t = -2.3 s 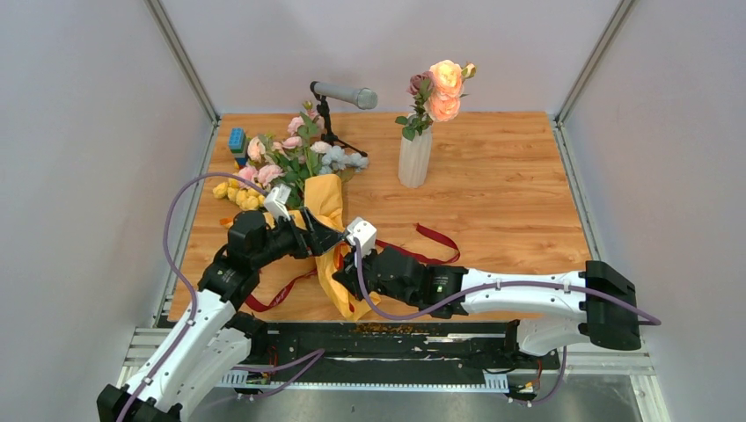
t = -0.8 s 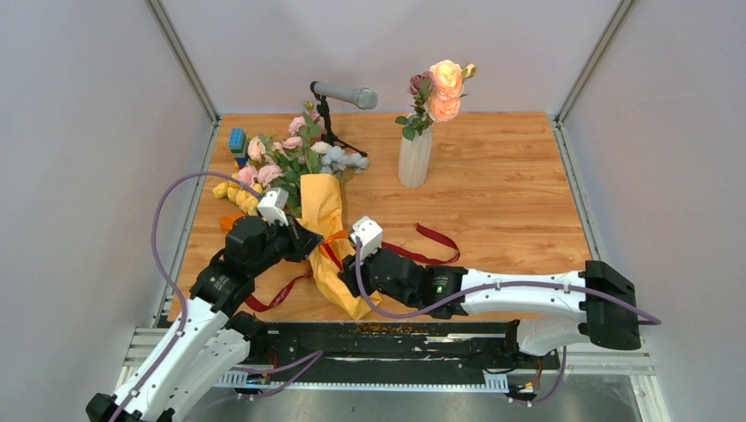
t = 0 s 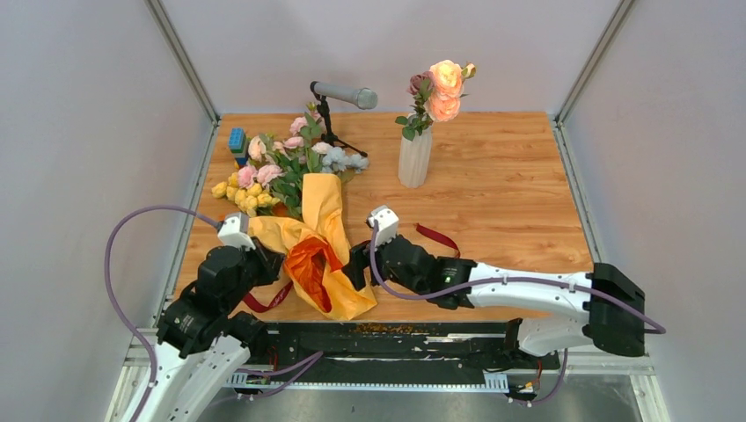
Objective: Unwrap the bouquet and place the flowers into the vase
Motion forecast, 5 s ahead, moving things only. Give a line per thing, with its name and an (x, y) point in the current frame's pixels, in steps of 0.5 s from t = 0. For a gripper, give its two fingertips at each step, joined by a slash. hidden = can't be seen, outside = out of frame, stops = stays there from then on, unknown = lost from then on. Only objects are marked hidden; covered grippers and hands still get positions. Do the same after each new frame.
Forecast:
orange and yellow wrapping paper: (312, 245) (312, 248) (314, 249) (316, 249) (318, 249) (319, 247) (326, 246) (333, 246) (333, 253) (331, 253) (332, 260)
robot's left gripper: (284, 254)/(284, 254) (262, 271)/(262, 271) (277, 251)/(304, 248) (321, 250)/(346, 252) (323, 259)/(330, 260) (303, 263)/(303, 263) (284, 268)/(292, 267) (302, 237)/(323, 239) (292, 218)/(320, 220) (274, 211)/(307, 214) (267, 220)/(301, 222)
robot's right gripper: (343, 270)/(366, 256) (331, 281)/(353, 266) (344, 266)/(345, 265) (347, 263)/(348, 262) (356, 256)/(357, 255) (376, 247)/(376, 247) (398, 239)/(399, 239) (406, 229)/(409, 229) (392, 215)/(414, 206) (349, 265)/(362, 246) (333, 298)/(341, 283)

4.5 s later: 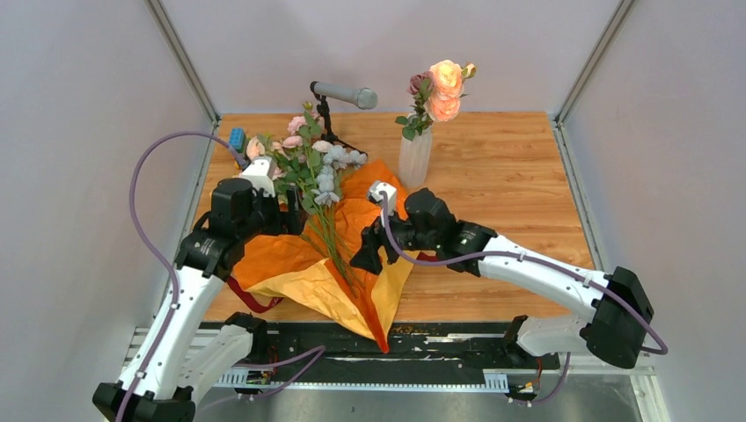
orange and yellow wrapping paper: (331, 253) (332, 259) (332, 266) (342, 269) (352, 271) (357, 273) (357, 273) (357, 273) (364, 273) stops
robot's left gripper: (274, 212)/(307, 214) (267, 220)/(301, 222) (269, 226)/(302, 228) (284, 246)/(313, 244) (298, 263)/(323, 259) (306, 279)/(329, 273) (308, 268)/(334, 262) (301, 266)/(327, 258) (294, 273)/(320, 264) (280, 198)/(311, 195) (271, 184)/(303, 183)
robot's right gripper: (350, 262)/(365, 243) (334, 295)/(343, 281) (315, 335)/(321, 320) (332, 314)/(349, 293) (387, 293)/(412, 279) (421, 302)/(451, 297) (414, 253)/(444, 246) (411, 225)/(426, 221) (430, 223)/(430, 223) (432, 212)/(452, 211) (388, 246)/(405, 240)

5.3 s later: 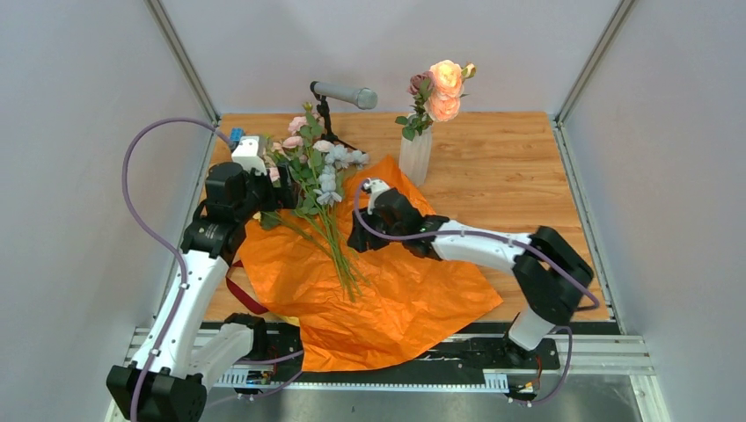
pale blue flower stem: (337, 194) (337, 194) (338, 194) (340, 192) (343, 191) (351, 192) (356, 194) (379, 208) (400, 222) (424, 192) (461, 116)
robot's right gripper: (350, 242)/(363, 237) (327, 224)/(337, 221) (334, 216)/(343, 214) (335, 212)/(342, 210) (341, 211)/(342, 210) (348, 208)/(349, 208) (353, 211)/(355, 211) (380, 225)/(381, 225) (404, 238)/(405, 237) (433, 234)/(434, 233) (450, 125)/(451, 124)

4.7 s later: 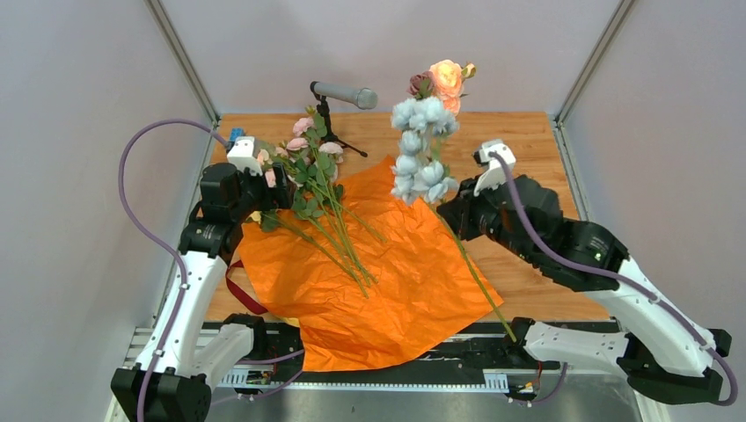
pale blue flower stem: (434, 175) (476, 85) (491, 36) (480, 26) (456, 17) (442, 12) (434, 14) (422, 36) (420, 54) (424, 61) (433, 64)
robot's right gripper: (440, 209)/(441, 208) (475, 74)/(476, 74) (531, 14)/(533, 14) (485, 19)/(486, 20) (459, 10)/(460, 10) (444, 11)/(445, 11) (437, 10)/(438, 10) (427, 39)/(428, 39) (423, 58)/(424, 57) (421, 79)/(422, 78) (420, 94)/(423, 93)

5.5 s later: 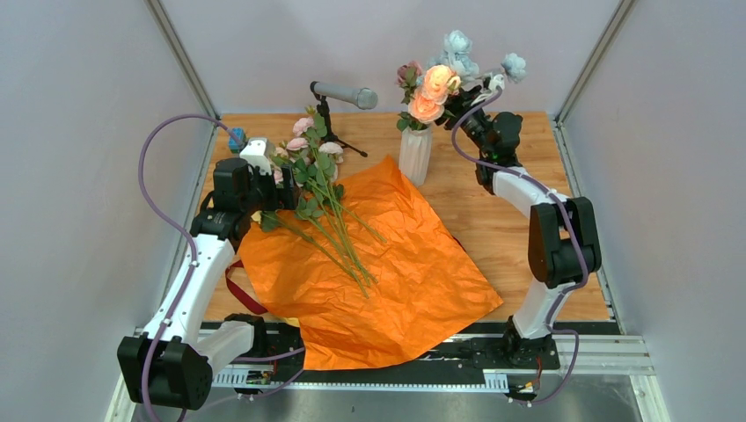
pink rose stem with bud: (321, 163) (321, 163) (321, 163) (321, 163) (321, 163) (321, 163) (321, 163) (319, 163) (317, 163) (318, 165) (302, 156)
robot's left gripper: (268, 189)/(300, 190) (268, 189)/(300, 190) (266, 189)/(298, 190) (264, 189)/(296, 189) (263, 189)/(296, 189) (263, 189)/(296, 189) (263, 189)/(296, 189) (263, 189)/(296, 189) (263, 189)/(296, 189) (263, 189)/(296, 189) (283, 188)/(309, 183)
robot's right gripper: (427, 95)/(434, 93) (432, 112)/(448, 107) (440, 132)/(462, 127) (438, 153)/(460, 148) (361, 214)/(376, 207) (330, 228)/(339, 225) (331, 226)/(338, 223) (334, 220)/(340, 218) (339, 218)/(341, 217) (343, 215)/(345, 214) (340, 210)/(342, 209)

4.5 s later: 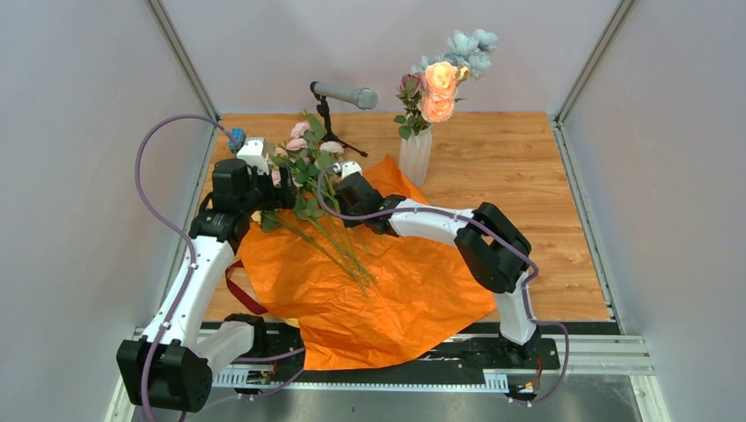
pink rose stem with bud: (319, 166) (303, 157) (287, 147) (271, 134) (298, 144) (322, 152) (333, 137) (346, 95) (360, 53) (378, 43) (396, 33)
robot's left gripper: (263, 189)/(296, 189) (280, 188)/(308, 184) (301, 181)/(315, 172) (311, 177)/(311, 177) (327, 203)/(327, 203) (339, 224)/(339, 224) (323, 214)/(344, 225) (266, 193)/(299, 194) (250, 197)/(285, 198) stops
robot's right gripper: (343, 215)/(345, 215) (340, 209)/(342, 208) (335, 211)/(337, 209) (331, 217)/(332, 216) (327, 200)/(340, 187) (313, 197)/(319, 189) (329, 186)/(330, 184) (373, 103)/(375, 101) (370, 59)/(372, 57) (373, 42)/(375, 40) (393, 39)/(395, 37)

